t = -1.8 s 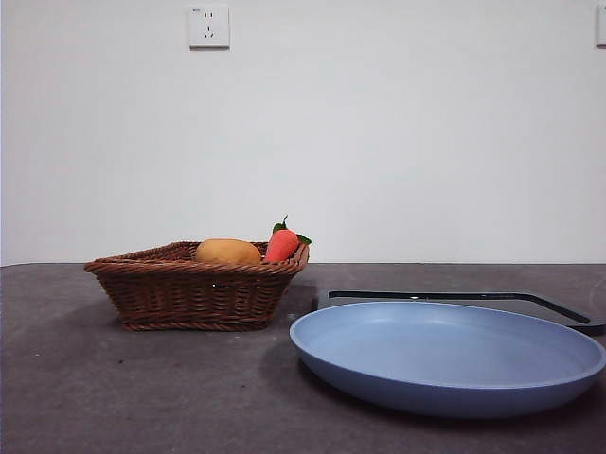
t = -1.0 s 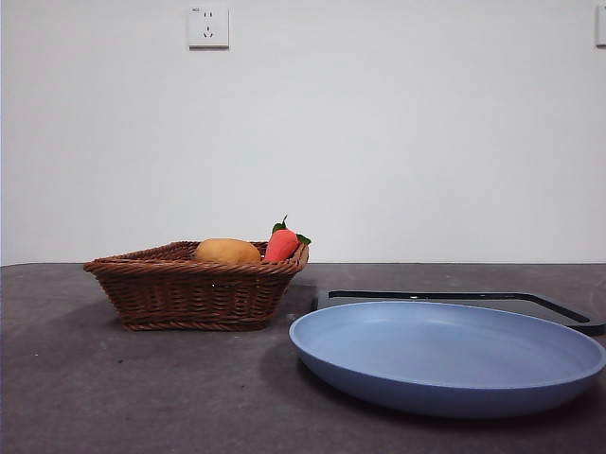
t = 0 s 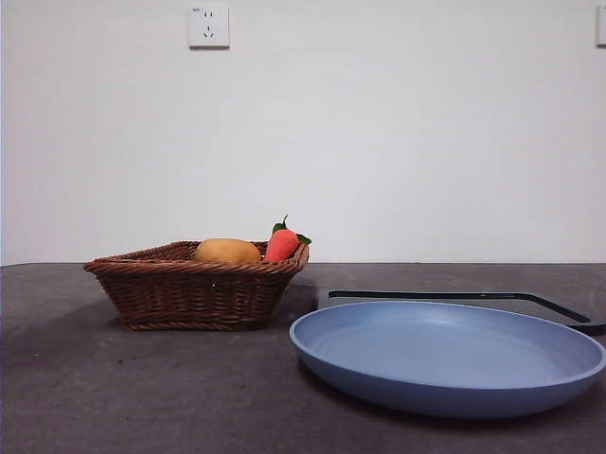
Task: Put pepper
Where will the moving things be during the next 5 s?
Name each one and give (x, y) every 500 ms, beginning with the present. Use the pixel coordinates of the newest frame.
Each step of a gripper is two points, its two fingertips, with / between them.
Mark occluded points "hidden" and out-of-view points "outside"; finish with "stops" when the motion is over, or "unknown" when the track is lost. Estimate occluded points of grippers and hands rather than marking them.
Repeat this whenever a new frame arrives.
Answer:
blue plate: (448, 358) (448, 358) (448, 358) (447, 357) (447, 310) (476, 154) (486, 129) (487, 129) (487, 129) (483, 139) (448, 182)
green pepper: hidden hidden hidden hidden hidden hidden hidden hidden hidden (225, 244) (273, 156)
left gripper: outside outside outside outside (1, 80)/(36, 37) (126, 159)/(181, 138) (164, 259)/(218, 250) (175, 283)/(225, 274) (187, 279)/(220, 274) (205, 245)/(226, 240) (256, 159)/(280, 151)
right gripper: outside outside (536, 247)/(586, 268) (527, 330)/(563, 340) (532, 283)/(540, 289) (571, 133)/(579, 140) (582, 109)/(589, 116) (582, 110)/(590, 116) (582, 110)/(590, 116) (578, 121)/(586, 127) (541, 170)/(548, 175)

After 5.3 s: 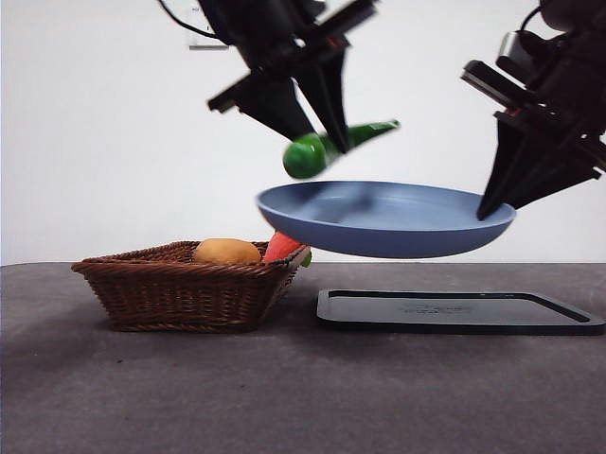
blue plate: (386, 219) (381, 223) (423, 222) (450, 279) (447, 295) stops
green pepper: (329, 149) (340, 211) (386, 211) (422, 271) (421, 286) stops
left gripper: (317, 151)/(345, 153) (320, 208)/(355, 214) (300, 115)/(340, 100) outside outside outside outside outside outside outside outside
right gripper: (479, 219)/(487, 222) (477, 220)/(485, 224) (515, 221)/(521, 225) (531, 279)/(539, 283) (527, 230)/(546, 238) (528, 142)/(560, 155) outside outside outside outside outside

